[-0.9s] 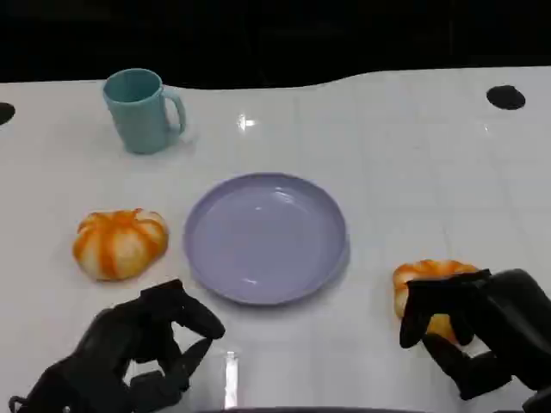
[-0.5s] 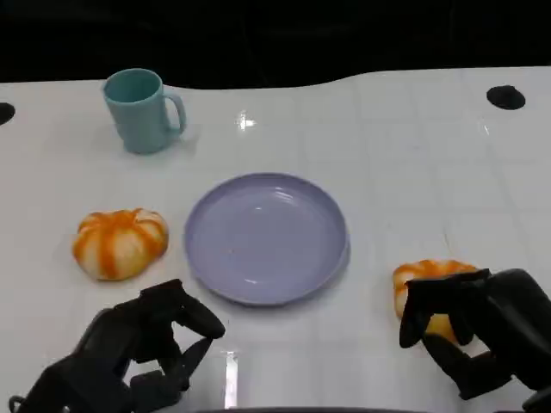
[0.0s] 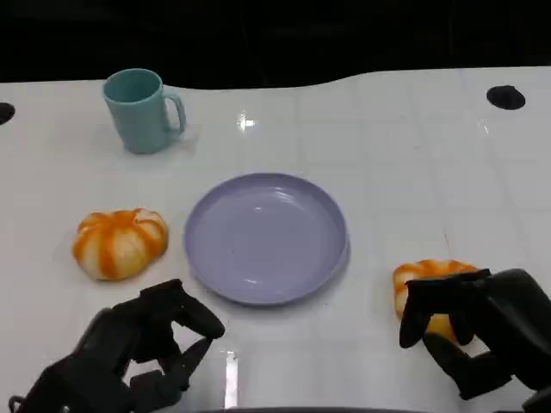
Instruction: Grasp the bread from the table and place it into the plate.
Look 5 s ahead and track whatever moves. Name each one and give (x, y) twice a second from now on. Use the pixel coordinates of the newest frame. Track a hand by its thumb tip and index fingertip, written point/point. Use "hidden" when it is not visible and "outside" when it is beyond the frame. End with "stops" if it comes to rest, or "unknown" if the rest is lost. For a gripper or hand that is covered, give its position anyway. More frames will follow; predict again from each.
orange striped bread ring: (440, 301) (440, 301) (440, 301) (440, 301) (440, 301) (438, 298) (428, 282) (429, 258) (414, 226) (376, 211) (333, 210)
left robot hand: (210, 340)/(222, 333) (209, 340)/(222, 333) (210, 340)/(222, 333) (211, 340)/(223, 333) (212, 338)/(224, 333) (215, 336)/(227, 331) (216, 335)/(228, 329) (217, 335)/(228, 329) (218, 335)/(230, 330) (221, 336)/(233, 330) (226, 336)/(238, 330)
right robot hand: (424, 336)/(405, 345) (423, 332)/(391, 316) (428, 337)/(391, 288) (438, 350)/(399, 263) (442, 351)/(406, 263) (438, 329)/(410, 265) (424, 301)/(396, 253) (412, 272)/(399, 246) (389, 243)/(391, 232) (355, 237)/(353, 220) (318, 248)/(306, 214)

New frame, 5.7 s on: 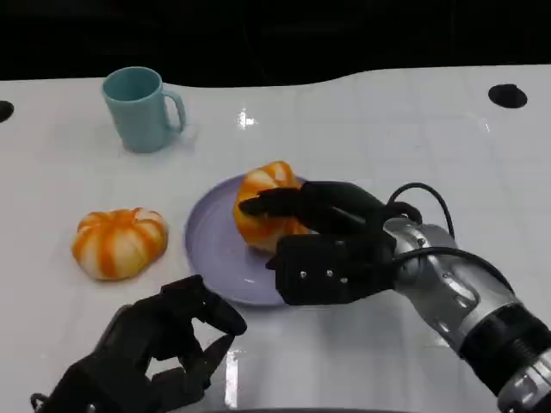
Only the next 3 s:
orange striped bread ring: (273, 207) (249, 215) (235, 221) stops
left robot hand: (232, 336)/(244, 330) (232, 335)/(244, 329) (231, 335)/(243, 328) (229, 334)/(241, 328) (226, 333)/(238, 327) (223, 334)/(235, 328) (221, 336)/(232, 330)
right robot hand: (267, 264)/(240, 206) (273, 263)/(238, 190) (292, 264)/(254, 197) (330, 268)/(299, 237) (378, 289)/(353, 287) (423, 326)/(402, 334) (433, 342)/(412, 348)

